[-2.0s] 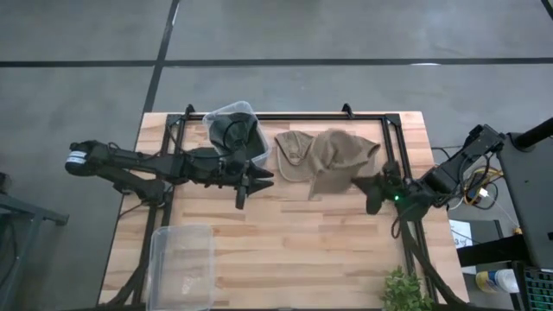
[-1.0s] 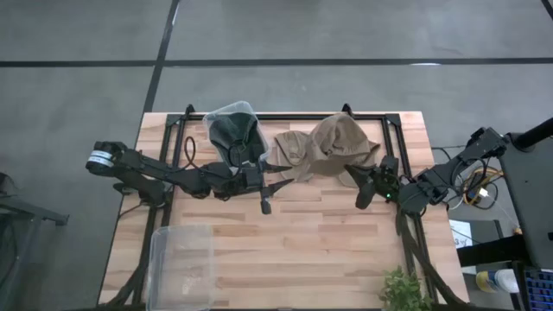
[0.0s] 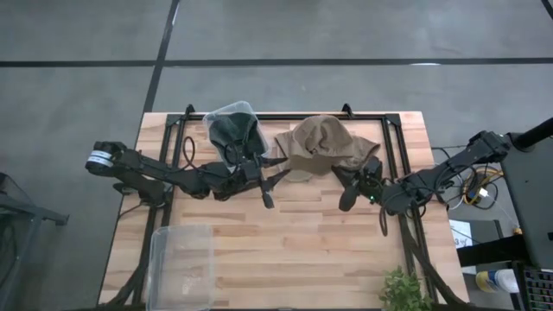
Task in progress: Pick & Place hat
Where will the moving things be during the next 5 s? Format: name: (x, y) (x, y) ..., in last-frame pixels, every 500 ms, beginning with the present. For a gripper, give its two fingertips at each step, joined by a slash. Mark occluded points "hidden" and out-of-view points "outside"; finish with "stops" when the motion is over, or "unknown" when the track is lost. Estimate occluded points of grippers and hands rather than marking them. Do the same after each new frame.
tan baseball cap: (319, 144) (315, 147) (300, 166) (274, 190) (248, 219) (233, 240) (226, 245) (214, 242) (199, 231) (187, 239) (177, 252)
robot's left gripper: (287, 159)/(290, 168) (285, 159)/(285, 160) (273, 166)/(273, 167) (246, 187)/(246, 187) (224, 215)/(224, 215) (211, 233)/(211, 233) (207, 233)/(207, 233) (193, 234)/(194, 234) (181, 216)/(181, 216) (163, 229)/(163, 229) (156, 241)/(157, 241)
robot's right gripper: (332, 168)/(332, 168) (330, 172)/(331, 171) (334, 176)/(340, 165) (337, 181)/(343, 169) (337, 183)/(342, 172) (335, 190)/(339, 178) (333, 222)/(331, 208) (322, 232)/(319, 217) stops

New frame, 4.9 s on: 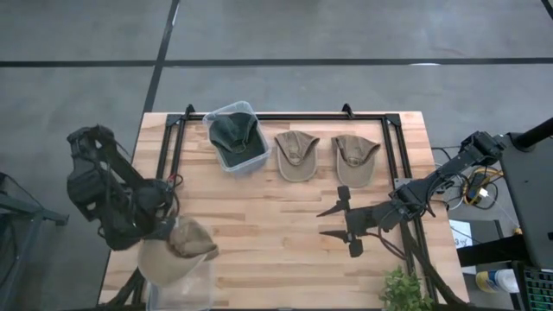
tan baseball cap: (177, 251) (181, 257) (186, 262) (189, 266) (192, 269) stops
robot's left gripper: (158, 237)/(158, 237) (163, 246)/(163, 246) (165, 250)/(166, 250) (173, 247)/(176, 248) (183, 243)/(188, 245) (214, 192)/(217, 194) (222, 167)/(226, 171) stops
robot's right gripper: (320, 233)/(317, 218) (320, 233)/(317, 218) (321, 233)/(318, 218) (320, 232)/(318, 218) (321, 232)/(318, 218) (322, 223)/(321, 209) (322, 198)/(326, 186) (315, 170)/(323, 164) (310, 161)/(318, 158) (311, 159)/(314, 158) (315, 153)/(315, 153)

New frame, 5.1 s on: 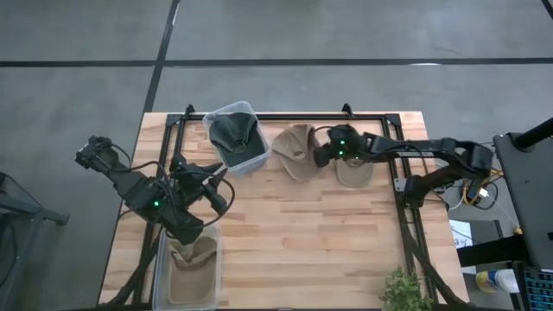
tan baseball cap: (297, 151) (309, 132) (302, 141) (296, 141) (291, 138) (287, 136) (286, 136) (288, 132) (289, 128) (285, 136) (273, 161)
robot's left gripper: (223, 164)/(227, 168) (223, 166)/(228, 170) (234, 183)/(238, 186) (255, 193)/(258, 198) (257, 181)/(260, 187) (258, 175)/(262, 180) (262, 169)/(265, 174) (262, 175)/(265, 180) (263, 164)/(266, 169) (264, 156)/(268, 160) (261, 163)/(261, 164)
robot's right gripper: (317, 149)/(318, 149) (332, 135)/(332, 135) (327, 146)/(327, 146) (317, 150)/(317, 149) (311, 147)/(311, 146) (309, 146)/(309, 146) (304, 148)/(305, 147) (310, 141)/(311, 141) (310, 141)/(311, 141) (309, 144)/(309, 144) (309, 151)/(310, 149)

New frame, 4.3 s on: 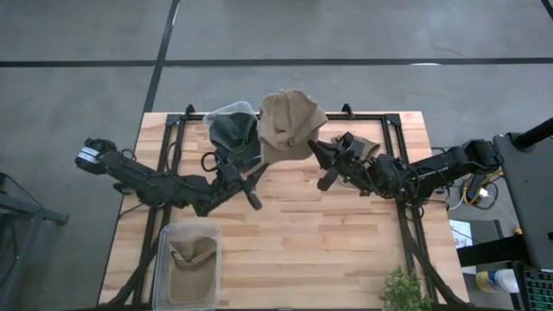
tan baseball cap: (193, 270) (193, 270) (193, 270) (193, 270) (193, 270) (193, 270) (193, 270) (198, 270) (209, 268) stops
tan baseball cap: (290, 126) (278, 151) (265, 176) (249, 202) (221, 229) (198, 225) (189, 243) (195, 247) (207, 259) (210, 264) (211, 265)
clear plastic bin: (188, 268) (188, 268) (188, 268) (188, 268) (188, 268) (188, 268) (188, 268) (194, 267) (205, 266) stops
robot's left gripper: (264, 157)/(268, 162) (264, 156)/(264, 157) (248, 183)/(248, 183) (218, 214)/(218, 214) (197, 239)/(197, 239) (171, 220)/(172, 220) (155, 246)/(156, 246) (173, 249)/(174, 249) (186, 256)/(189, 257) (184, 240)/(194, 245) (214, 187)/(222, 196)
robot's right gripper: (310, 142)/(310, 142) (309, 145)/(309, 145) (318, 152)/(322, 144) (316, 159)/(321, 149) (302, 165)/(306, 156) (295, 170)/(299, 161) (296, 160)/(301, 152) (297, 160)/(301, 152) (297, 160)/(301, 153) (298, 161)/(301, 154) (323, 141)/(328, 134)

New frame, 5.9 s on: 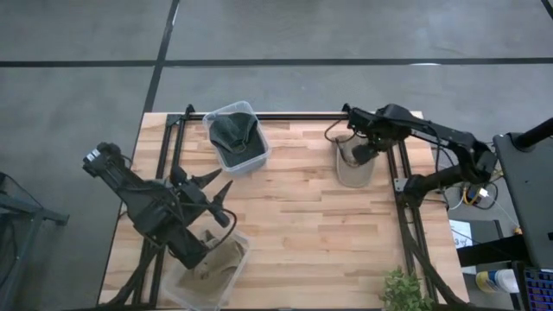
tan baseball cap: (355, 160) (355, 160) (355, 160) (348, 158) (332, 161) (332, 130) (341, 105) (336, 103) (323, 101) (332, 96) (322, 96)
robot's left gripper: (222, 170)/(232, 180) (224, 170)/(234, 179) (224, 169)/(234, 179) (224, 169)/(234, 179) (224, 169)/(234, 179) (225, 170)/(235, 179) (226, 172)/(236, 181) (234, 175)/(242, 182) (245, 146)/(252, 154) (288, 163)/(292, 176) (288, 148)/(293, 162)
robot's right gripper: (373, 153)/(380, 149) (375, 166)/(382, 163) (371, 174)/(378, 171) (362, 170)/(368, 168) (355, 162)/(355, 162) (351, 141)/(351, 141) (365, 124)/(365, 124) (355, 125)/(355, 125) (337, 122)/(337, 122) (340, 117)/(340, 117) (333, 118)/(333, 118)

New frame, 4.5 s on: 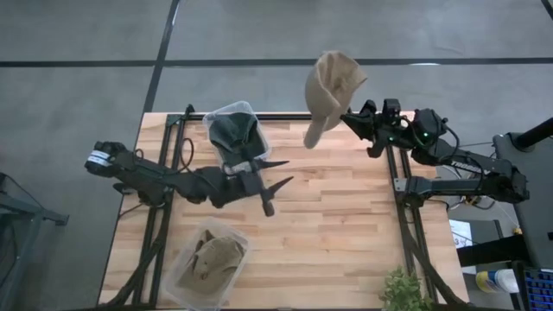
tan baseball cap: (211, 265) (211, 265) (211, 265) (211, 265) (211, 265) (211, 265) (211, 265) (210, 266) (207, 269) (205, 271) (201, 274)
tan baseball cap: (333, 95) (321, 96) (308, 100) (312, 109) (297, 141) (272, 186) (262, 225) (251, 237) (230, 241) (214, 245) (211, 251)
clear plastic bin: (207, 265) (207, 265) (207, 265) (207, 265) (207, 265) (207, 265) (207, 265) (206, 266) (203, 269) (200, 271) (196, 274)
robot's left gripper: (288, 162)/(293, 176) (288, 148)/(293, 162) (284, 135)/(291, 148) (279, 128)/(280, 129) (266, 156)/(266, 156) (233, 197)/(233, 197) (224, 239)/(225, 240) (216, 243)/(216, 244) (190, 237)/(191, 237) (173, 249)/(174, 249) (177, 255)/(178, 255)
robot's right gripper: (341, 116)/(341, 116) (332, 118)/(332, 118) (319, 122)/(319, 122) (316, 128)/(316, 128) (322, 136)/(322, 128) (320, 132)/(324, 124) (322, 131)/(328, 123) (318, 138)/(323, 130) (313, 139)/(318, 132) (306, 139)/(311, 131) (305, 136)/(310, 128)

